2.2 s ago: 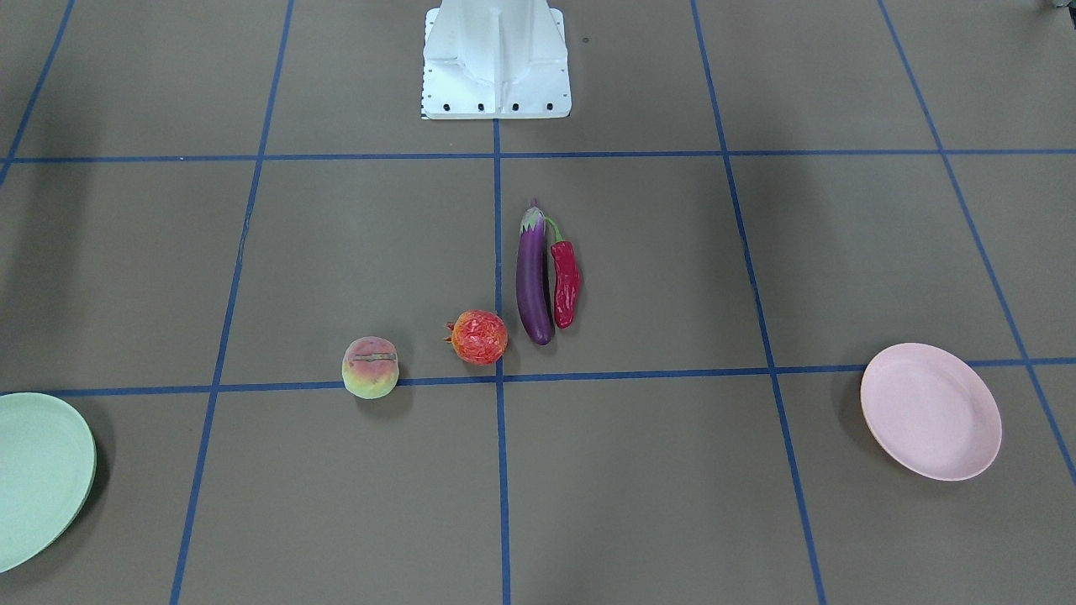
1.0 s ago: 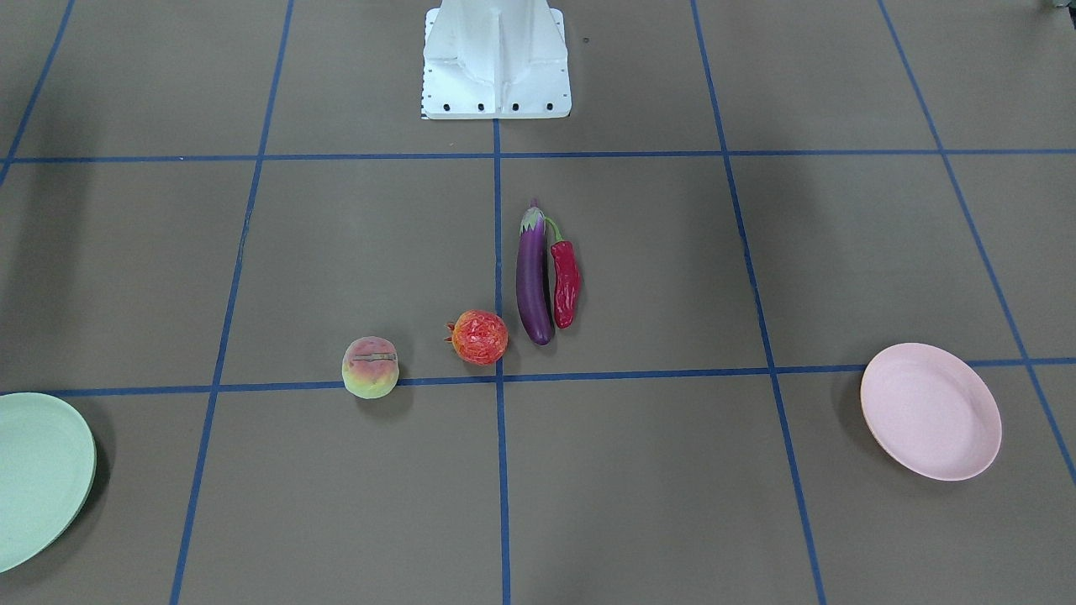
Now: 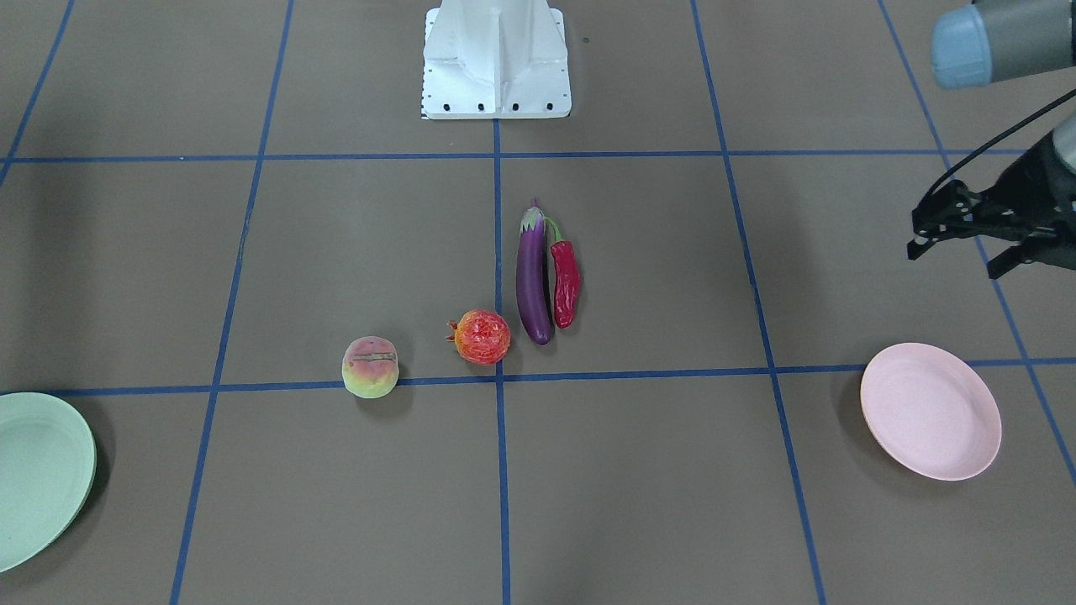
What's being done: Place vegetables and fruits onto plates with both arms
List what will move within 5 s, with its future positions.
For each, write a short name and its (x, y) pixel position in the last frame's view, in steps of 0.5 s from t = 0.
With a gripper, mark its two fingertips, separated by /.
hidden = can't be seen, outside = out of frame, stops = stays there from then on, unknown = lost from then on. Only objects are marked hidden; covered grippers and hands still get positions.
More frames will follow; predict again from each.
red chili pepper: (565, 279) (565, 279) (565, 279) (565, 279) (565, 279) (565, 279) (566, 280) (571, 284) (580, 291) (635, 329) (707, 347)
robot's left gripper: (986, 274)/(911, 255) (801, 262)/(733, 251) (667, 263)/(605, 261) (621, 279)/(565, 279) (601, 284)/(557, 284) (592, 282)/(552, 282) (586, 278)/(551, 278) (578, 274)/(550, 274) (586, 285)/(566, 286) (637, 322)/(617, 326) (711, 353)/(690, 358)
robot's right gripper: outside outside outside outside outside outside outside outside outside (41, 285)/outside (211, 313)/(131, 330)

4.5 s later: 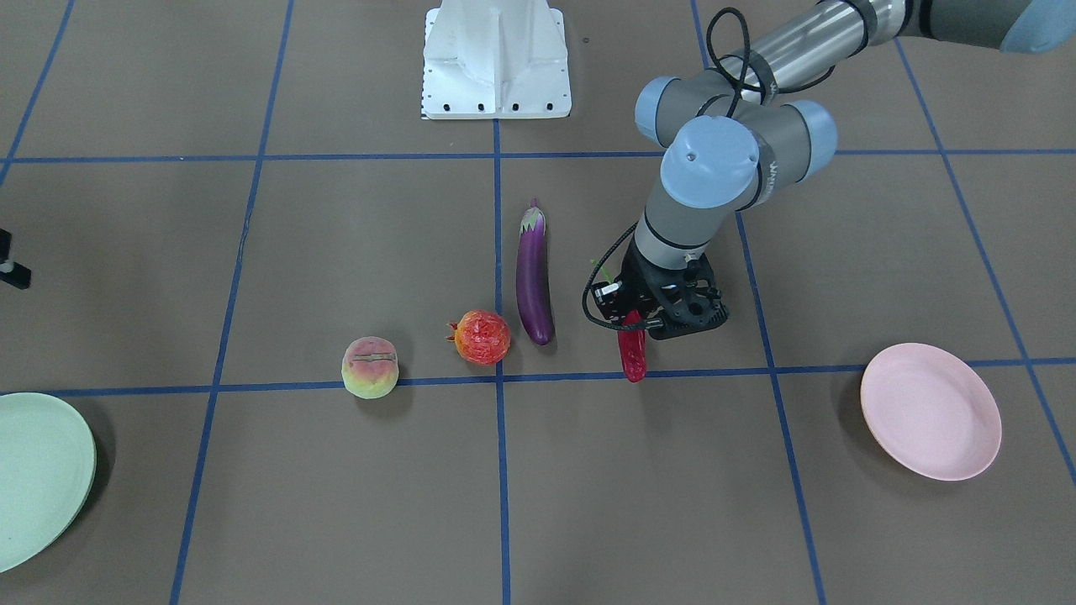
red chili pepper: (630, 328) (703, 346) (775, 365) (847, 383) (884, 392) (917, 399) (950, 407) (983, 404) (1015, 400) (1043, 395) (1005, 395)
pink-yellow peach: (370, 366) (370, 366) (370, 366) (370, 366) (370, 366) (370, 366) (370, 366) (370, 369) (370, 372) (364, 377) (275, 414)
robot's left gripper: (634, 320)/(614, 323) (704, 351)/(683, 356) (813, 370)/(789, 374) (857, 369)/(833, 372) (868, 371)/(844, 375) (887, 376)/(862, 380) (947, 389)/(921, 392) (984, 393)/(957, 396) (1014, 391)/(986, 393) (1053, 384)/(1026, 385) (1032, 387)/(1008, 387)
robot's right gripper: (30, 283)/outside (202, 311)/(121, 328) (327, 357)/(253, 370) (387, 367)/(318, 376) (400, 366)/(333, 375) (399, 368)/(334, 376) (401, 365)/(337, 373) (401, 361)/(345, 369) (405, 365)/(352, 374) (399, 367)/(339, 378) (345, 393)/(275, 403)

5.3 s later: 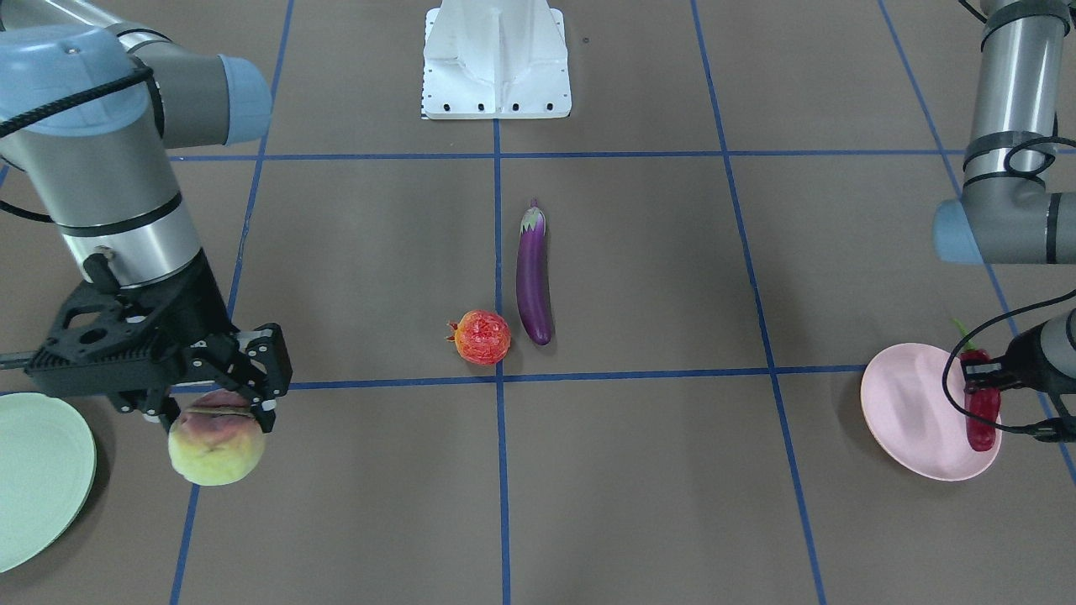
red chili pepper: (980, 395) (958, 399) (949, 400) stops
pink-yellow peach: (217, 439) (62, 475) hidden hidden hidden hidden (33, 470) (41, 470) stops
robot's left gripper: (987, 388)/(964, 388) (970, 385)/(931, 385) (1021, 394)/(952, 393) (1060, 394)/(979, 397) (1017, 360)/(931, 369) (882, 307)/(803, 312) (724, 256)/(648, 253) (651, 235)/(579, 234) (581, 224)/(515, 221) (553, 260)/(493, 256) (554, 277)/(499, 274)
robot's right gripper: (265, 429)/(186, 438) (100, 466)/(4, 475) outside outside outside (50, 476)/outside (71, 462)/(7, 466) (71, 461)/outside (21, 462)/outside outside (14, 372)/outside

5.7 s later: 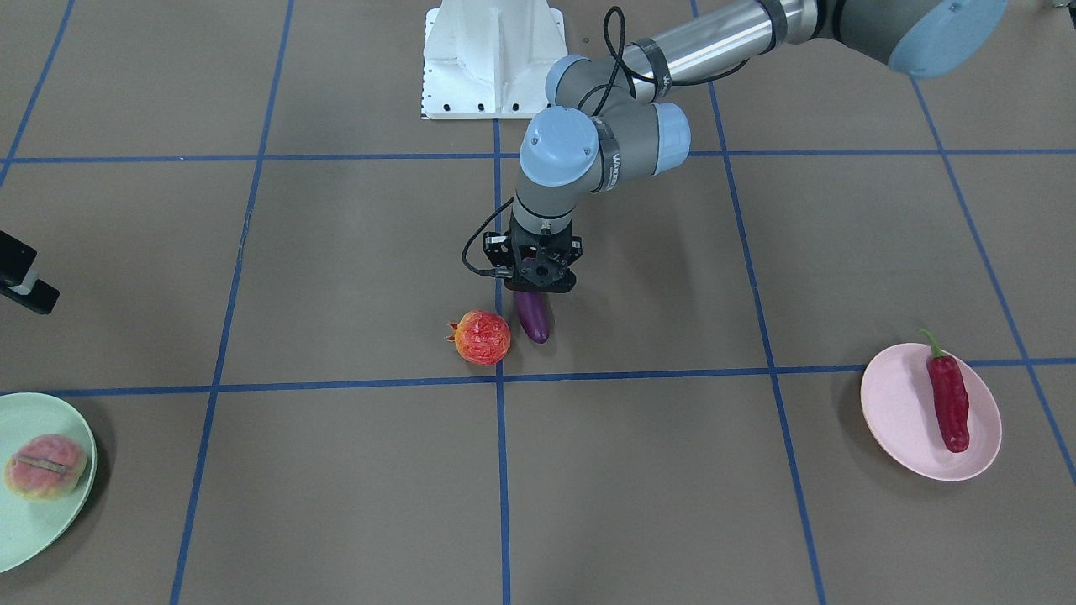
purple eggplant: (530, 274) (573, 289) (616, 303) (701, 321) (789, 340) (887, 360) (1008, 385) (1043, 400) (1045, 406) (1037, 410) (1029, 413)
robot's left gripper: (540, 275)/(505, 273) (552, 281)/(529, 281) (615, 294)/(590, 293) (715, 321)/(687, 318) (853, 346)/(821, 341) (958, 366)/(924, 360) (1023, 380)/(987, 374) (1051, 393)/(1015, 388) (1051, 412)/(1018, 407) (1043, 411)/(1011, 406) (1030, 410)/(998, 405)
robot's right gripper: (50, 305)/outside (148, 284)/(62, 291) (333, 288)/(251, 287) (447, 323)/(370, 317) (490, 338)/(419, 332) (502, 334)/(435, 329) (508, 334)/(443, 330) stops

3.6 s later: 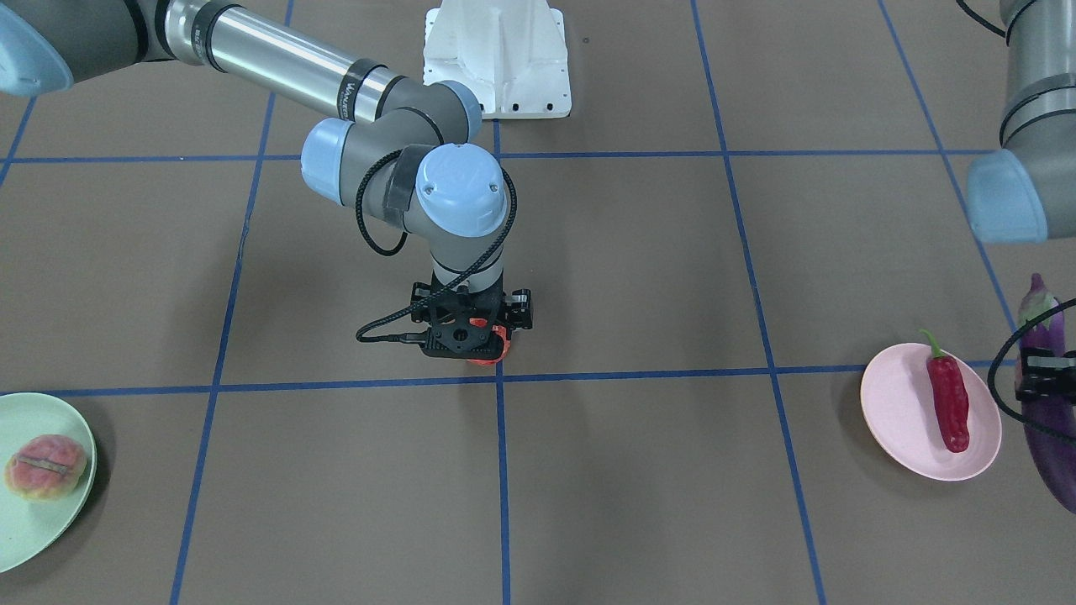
purple eggplant: (1051, 403) (1043, 407) (1035, 411) (1026, 413) (1016, 413) (1006, 412) (988, 408) (964, 402) (939, 395) (928, 393) (921, 392)
red pomegranate: (479, 338) (479, 338) (479, 338) (480, 339) (482, 342) (485, 345) (449, 357) (375, 380) (301, 403) hidden hidden
robot's left gripper: (1053, 399)/(1018, 393) (1049, 412)/(1017, 407) (1040, 411)/(1008, 406) (1028, 410)/(997, 405) (1021, 411)/(990, 405) (1017, 410)/(987, 405) (970, 404)/(942, 400) (931, 392)/(905, 388) (932, 390)/(905, 385) (968, 400)/(902, 389) (979, 407)/(906, 394)
robot's right gripper: (506, 337)/(443, 333) (505, 336)/(443, 332) (505, 335)/(444, 333) (506, 333)/(446, 332) (505, 335)/(448, 334) (508, 342)/(459, 341) (509, 341)/(454, 340) (446, 354)/(383, 352) (349, 392)/(282, 388) (188, 422)/(111, 424) outside

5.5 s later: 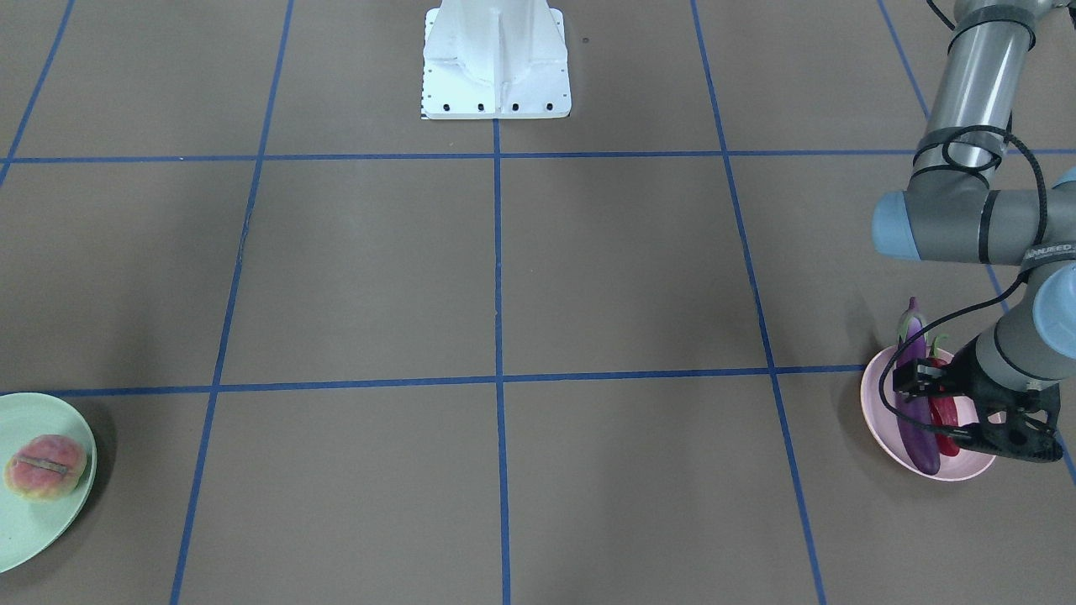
robot's left gripper: (975, 414)/(900, 401) (965, 421)/(886, 408) (961, 424)/(880, 410) (976, 397)/(885, 385) (1022, 350)/(920, 341) (1047, 275)/(951, 266) (1072, 220)/(986, 209) outside outside outside outside

